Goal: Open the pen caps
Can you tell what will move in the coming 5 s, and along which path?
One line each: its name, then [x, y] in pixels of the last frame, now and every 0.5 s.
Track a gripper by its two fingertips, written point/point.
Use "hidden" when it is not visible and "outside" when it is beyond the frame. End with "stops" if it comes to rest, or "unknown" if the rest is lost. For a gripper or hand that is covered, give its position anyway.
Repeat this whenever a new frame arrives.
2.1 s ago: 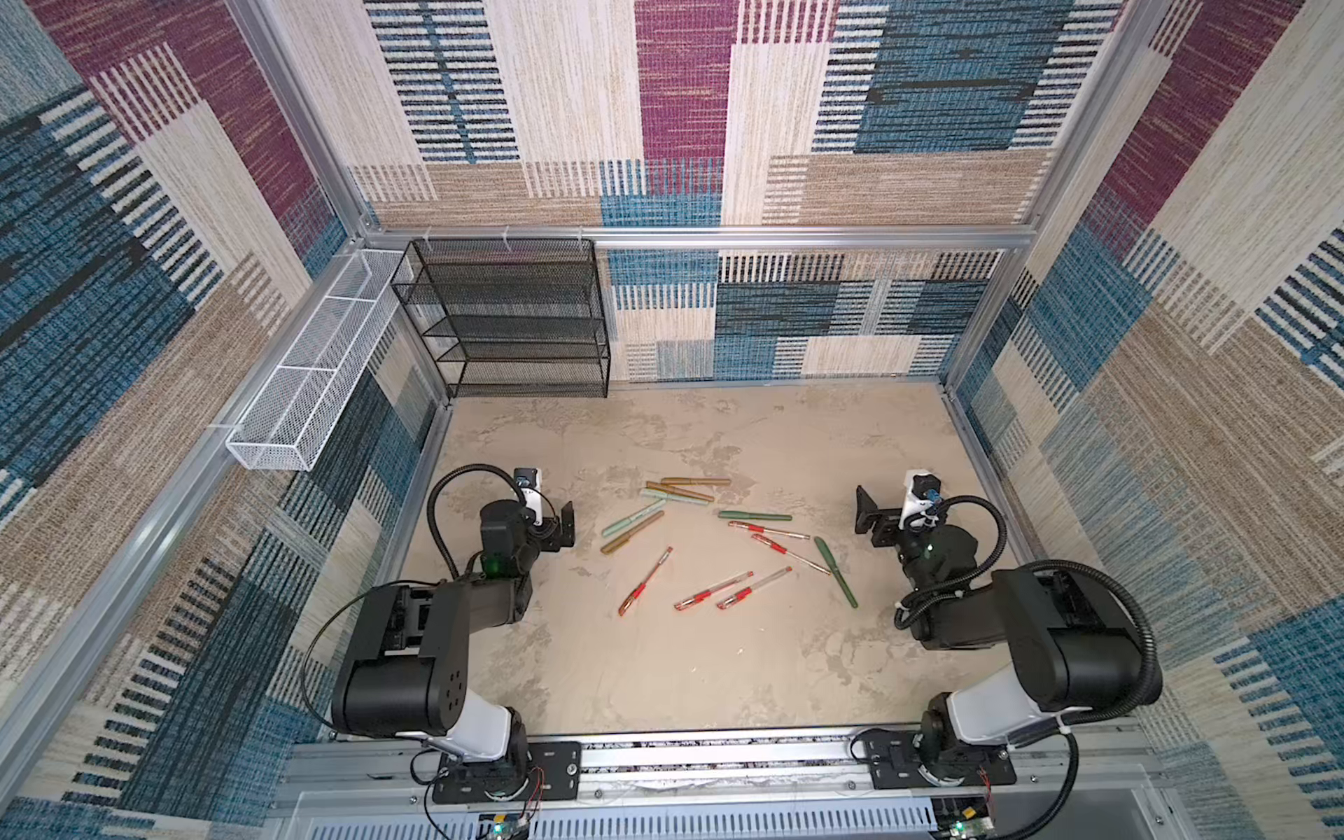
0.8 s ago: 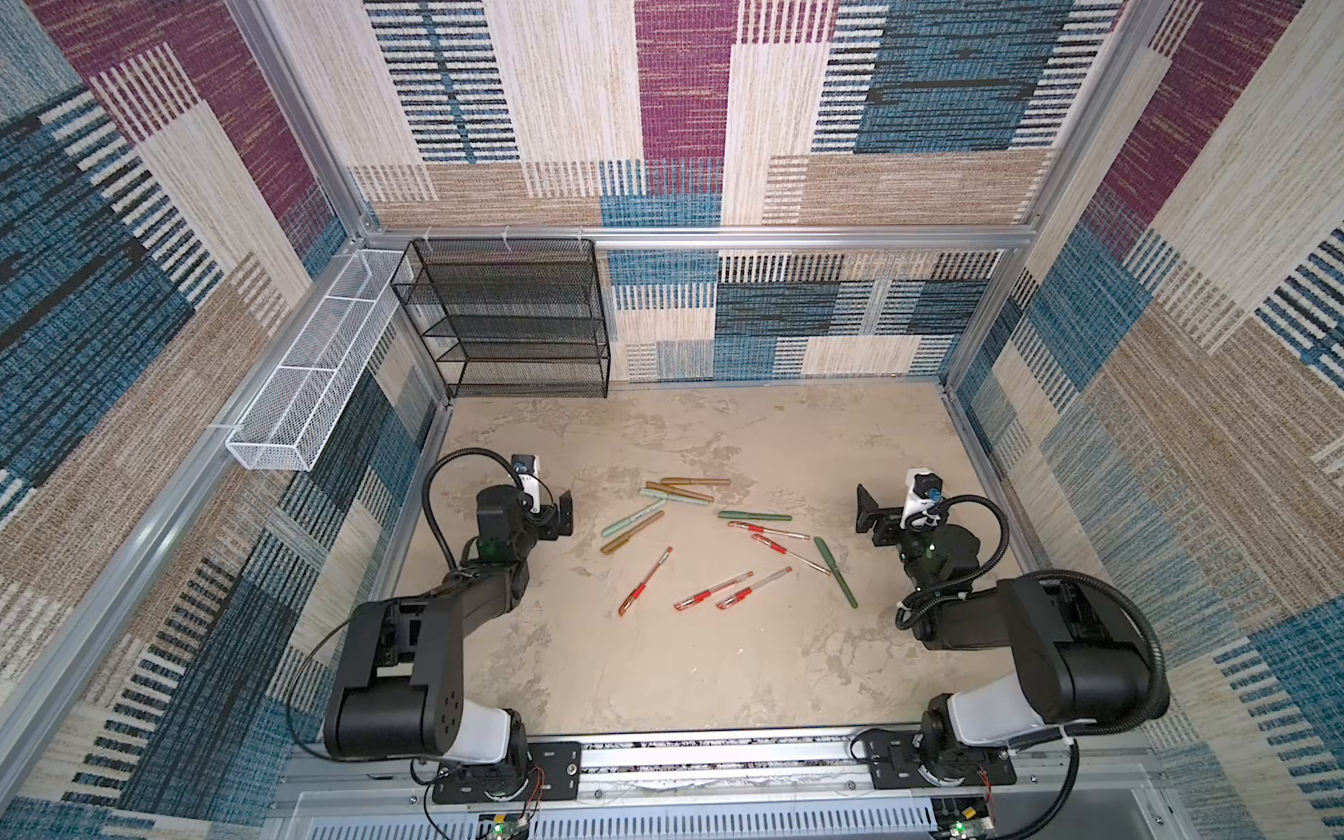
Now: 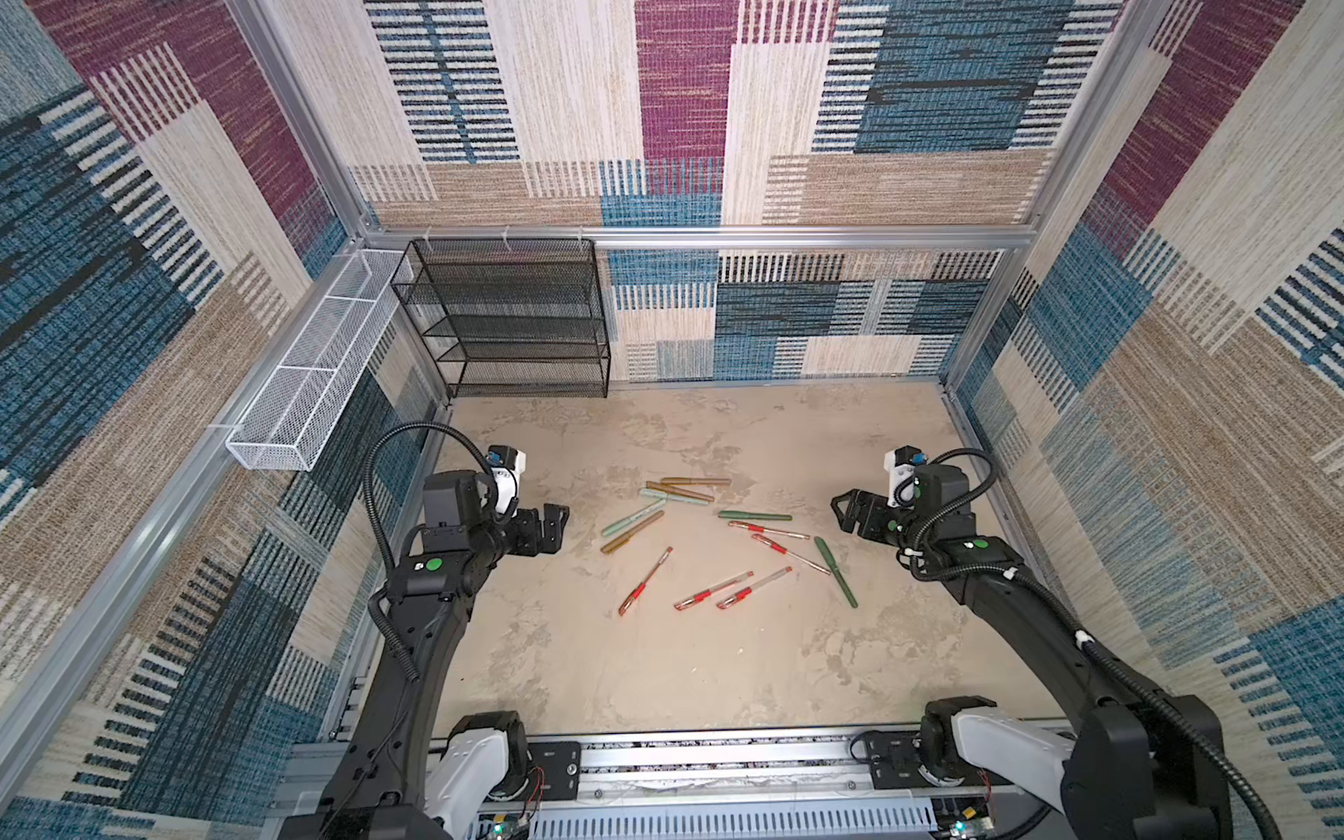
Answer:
dark green pen body: [840, 577] [840, 577] [842, 575] [846, 575] [807, 549] [741, 506] [659, 520] [630, 525] [629, 536] [638, 550] [647, 565]
dark green pen cap: [823, 548] [823, 548] [838, 546] [842, 546] [804, 516] [739, 470] [653, 485] [621, 493] [604, 489] [584, 479] [565, 468]
robot's left gripper: [513, 506]/[566, 511] [519, 511]/[572, 515] [519, 510]/[572, 514] [522, 507]/[574, 512] [538, 506]/[586, 513] [596, 505]/[629, 511] [622, 490]/[648, 490] [620, 485]/[630, 485] [619, 485]/[624, 485] [610, 486]/[615, 486] [564, 462]/[569, 461]
robot's right gripper: [833, 503]/[872, 513] [828, 562]/[848, 565] [836, 571]/[844, 572] [842, 573]/[851, 575] [840, 550]/[846, 551] [738, 506]/[743, 505] [652, 514]/[657, 512] [619, 519]/[624, 517] [614, 530]/[627, 525] [612, 531]/[615, 530] [643, 574]/[647, 572]

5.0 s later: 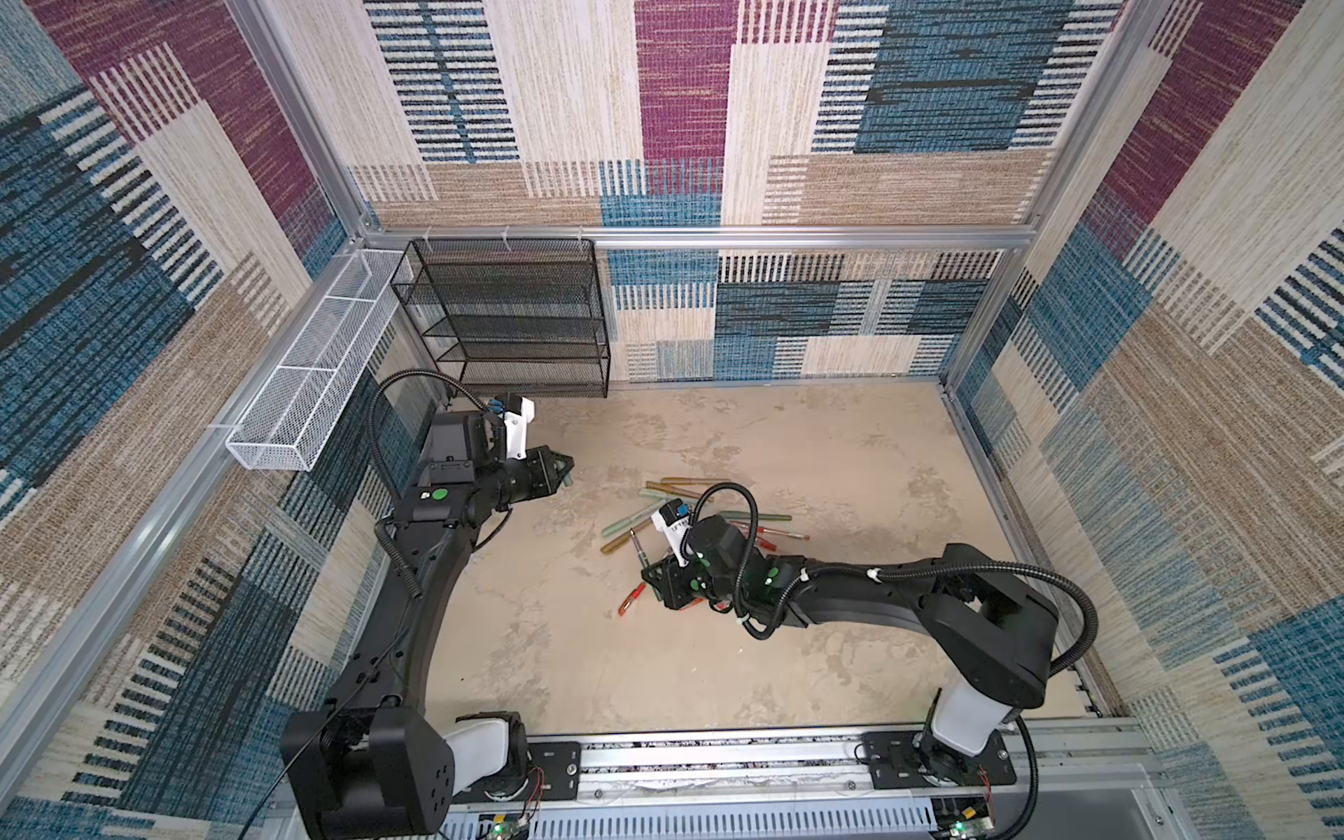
dark green pen body: [647, 565] [698, 538] [728, 523] [745, 517] [768, 505] [815, 470] [852, 464] [875, 477] [869, 489] stops
dark green pen cap: [565, 468] [542, 483] [535, 493] [538, 499] stops
robot's left gripper: [563, 462]/[569, 461] [535, 471]/[541, 471] [536, 500]/[542, 499] [529, 505]/[549, 505] [535, 492]/[573, 494] [524, 508]/[578, 512] [510, 502]/[564, 504] stops
robot's right gripper: [643, 574]/[647, 572] [691, 542]/[695, 540] [740, 541]/[744, 540] [744, 538]/[749, 537] [759, 510]/[763, 510] [804, 465]/[808, 465] [860, 456]/[865, 456] [870, 483]/[875, 484] [869, 494]/[874, 494] [866, 492]/[880, 493] [810, 493]/[830, 487]

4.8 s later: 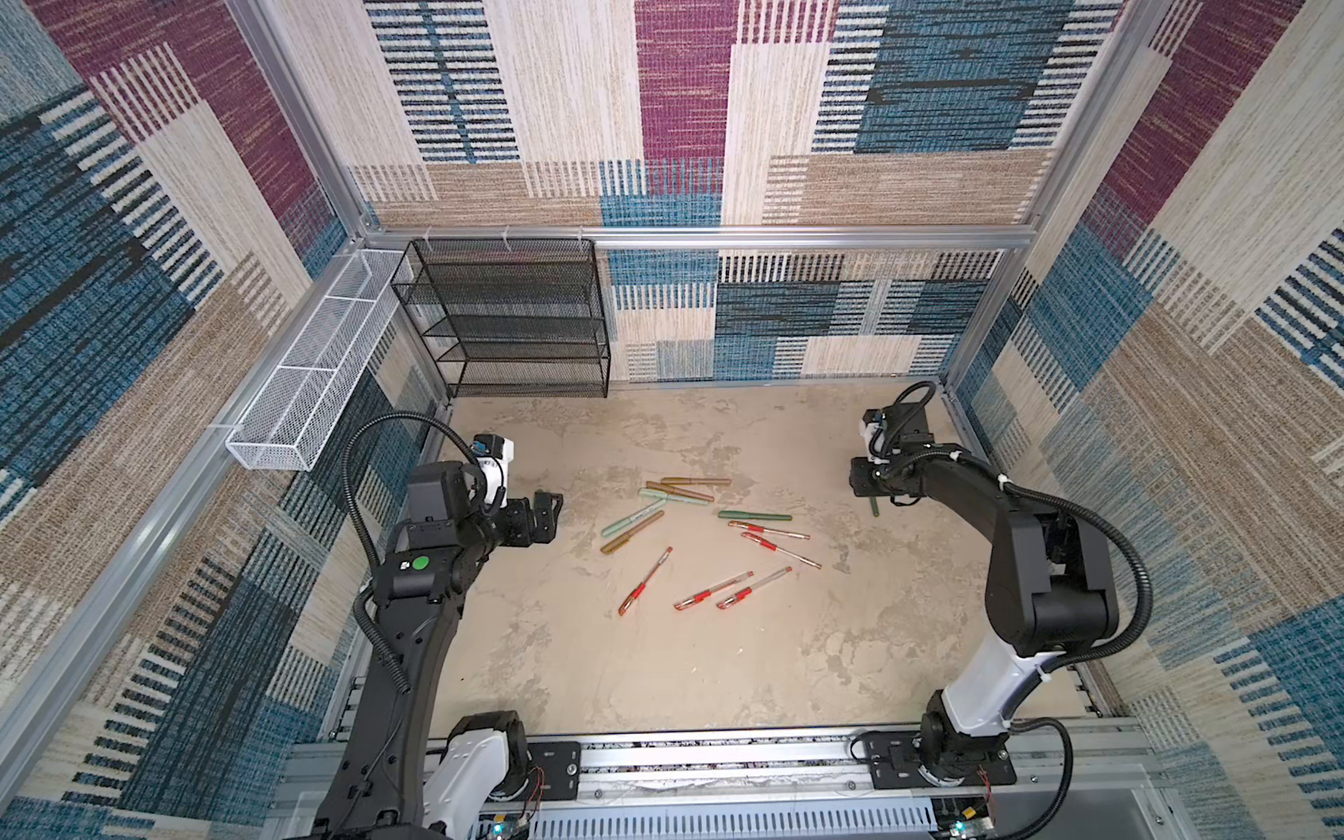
dark green pen body: [760, 517] [760, 517] [762, 514] [765, 510] [768, 506] [749, 508] [716, 513] [651, 521] [614, 536] [605, 542] [601, 546]
dark green pen cap: [731, 514] [731, 514] [734, 509] [740, 499] [745, 489] [729, 484] [699, 481] [636, 488] [600, 506] [590, 510] [585, 510]
robot's left gripper: [506, 497]/[560, 499] [506, 499]/[560, 501] [506, 500]/[560, 501] [505, 500]/[559, 501] [505, 500]/[559, 501] [517, 500]/[569, 503] [556, 497]/[596, 501] [582, 495]/[610, 493] [592, 496]/[608, 493] stops
robot's right gripper: [849, 481]/[868, 480] [770, 505]/[789, 493] [758, 518]/[774, 506] [760, 515]/[772, 506] [767, 508]/[769, 506] [771, 501]/[775, 500] [724, 509]/[726, 507] [646, 528]/[649, 527] [608, 539]/[610, 537] [598, 542]/[604, 538] [594, 543]/[596, 542]

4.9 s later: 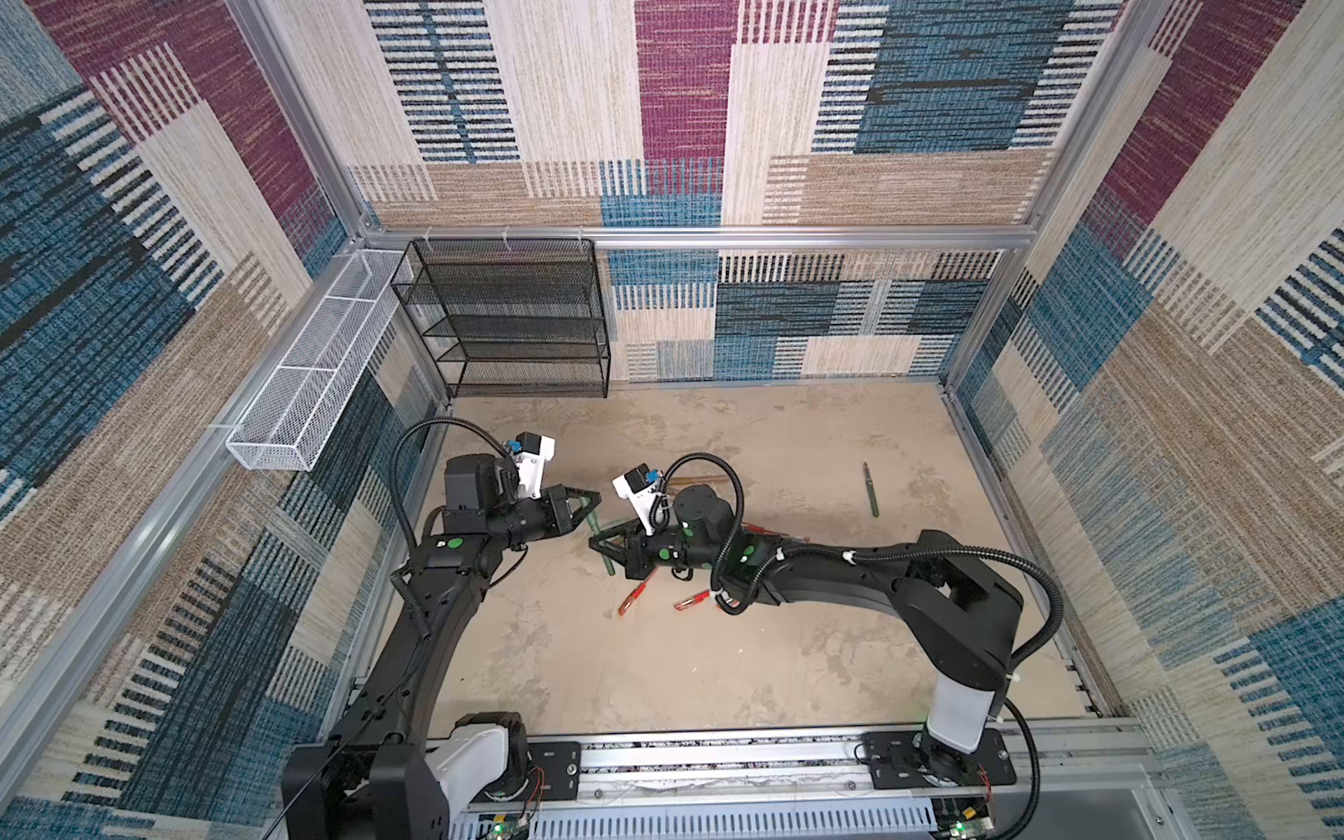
dark green pen body: [601, 544] [606, 557] [642, 578] [696, 556] [744, 544] [756, 547] [762, 543] [779, 500] [814, 472] [844, 481] [848, 487]
dark green pen cap: [586, 510] [580, 510] [561, 494] [559, 502] [555, 509] [553, 508] [552, 506] hidden [552, 506] stops
robot's left gripper: [595, 498]/[599, 497] [591, 510]/[596, 508] [558, 481]/[563, 479] [566, 497]/[572, 496] [556, 506]/[561, 505] [548, 505]/[559, 505] [549, 487]/[567, 488] [535, 502]/[575, 505] [522, 519]/[572, 524] [512, 508]/[565, 513] [513, 508]/[565, 513]
robot's right gripper: [593, 540]/[594, 540] [602, 559]/[604, 556] [636, 585]/[639, 583] [677, 564]/[681, 562] [735, 550]/[739, 549] [750, 552]/[754, 551] [756, 549]/[760, 547] [773, 503]/[777, 502] [807, 473]/[812, 473] [842, 484]/[846, 485] [844, 494]/[849, 494]

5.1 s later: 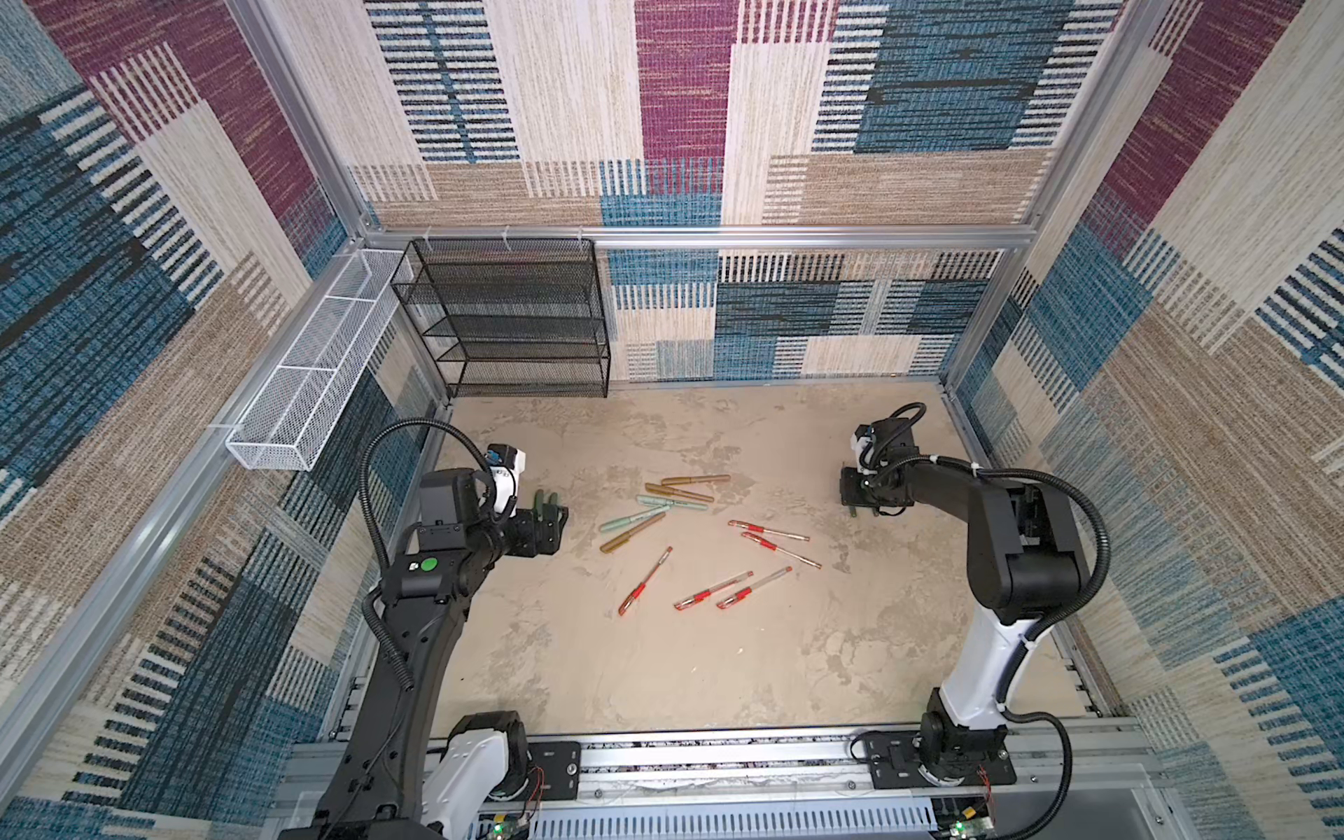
brown pen body: [701, 479] [701, 479] [701, 479] [701, 479] [701, 479] [704, 480] [715, 480] [702, 490] [658, 514] [621, 535] [604, 544]
brown pen cap: [674, 481] [674, 481] [674, 481] [674, 481] [674, 481] [679, 472] [693, 460] [682, 466] [638, 488] [601, 507] [585, 514]
robot's left gripper: [513, 508]/[565, 513] [512, 508]/[564, 512] [511, 508]/[563, 512] [509, 507]/[562, 511] [509, 507]/[562, 512] [508, 507]/[561, 512] [515, 507]/[568, 513] [536, 506]/[585, 516] [574, 507]/[609, 510] [581, 503]/[599, 498] [588, 501]/[591, 500]
robot's right gripper: [845, 493]/[849, 493] [844, 490]/[855, 491] [800, 466]/[821, 463] [714, 480]/[734, 464] [688, 483]/[704, 466] [697, 481]/[703, 474] [716, 486]/[718, 484] [709, 485]/[712, 483] [638, 525]/[642, 523] [606, 538]/[610, 535] [595, 544]/[599, 540]

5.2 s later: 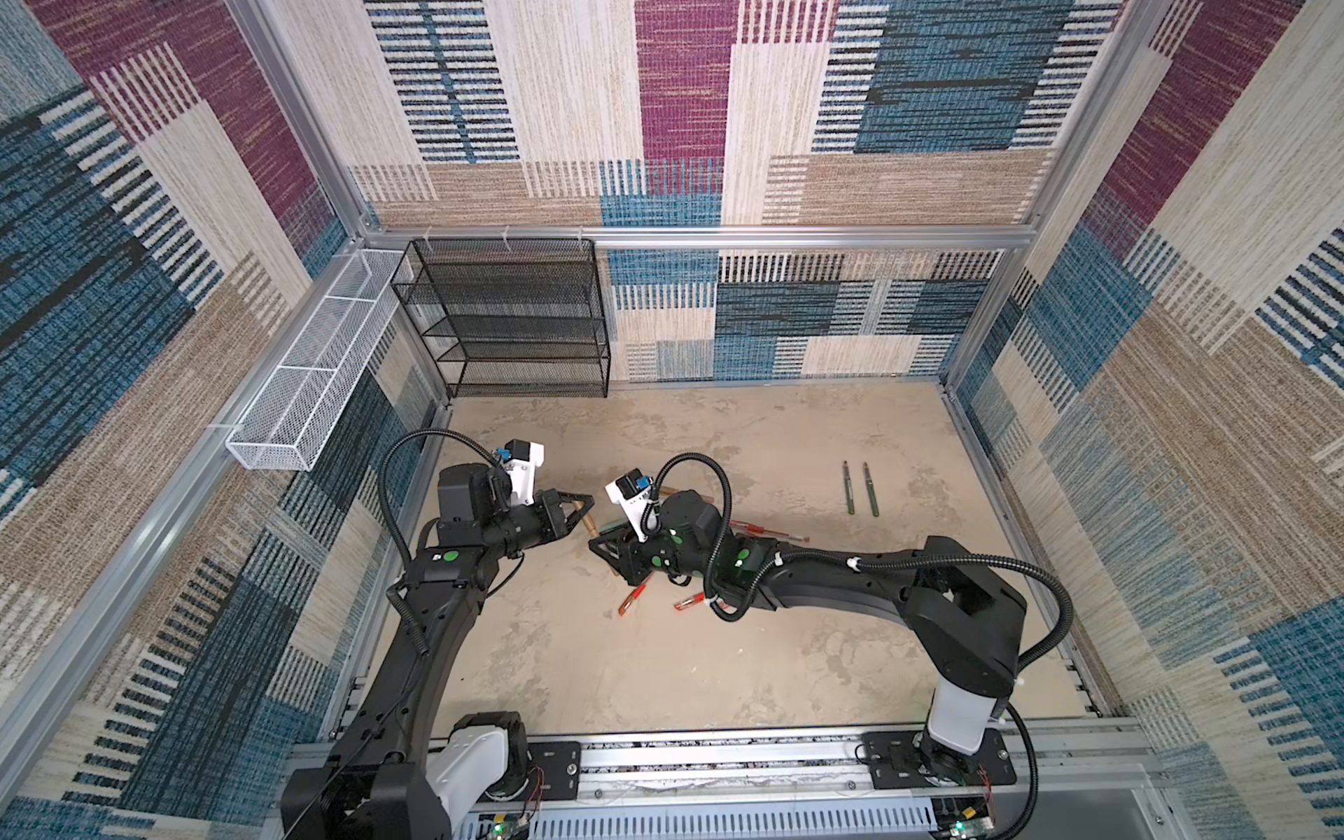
brown pen body: [603, 544] [610, 561] [617, 577] [666, 580] [713, 571] [752, 568] [761, 570] [763, 555] [764, 508] [785, 470] [806, 487]
robot's left gripper: [587, 501]/[591, 500] [584, 506]/[588, 504] [580, 511]/[584, 509] [564, 487]/[568, 485] [581, 489]/[586, 488] [578, 501]/[583, 501] [572, 506]/[582, 506] [561, 496]/[580, 496] [549, 499]/[589, 501] [540, 515]/[588, 520] [517, 509]/[566, 506]
robot's right gripper: [590, 545]/[597, 539] [590, 552]/[593, 549] [615, 584]/[618, 581] [656, 586]/[659, 583] [714, 562]/[718, 561] [744, 566]/[748, 564] [754, 568]/[758, 567] [755, 559]/[759, 558] [761, 510]/[766, 509] [781, 475]/[785, 475] [801, 491]/[805, 491]

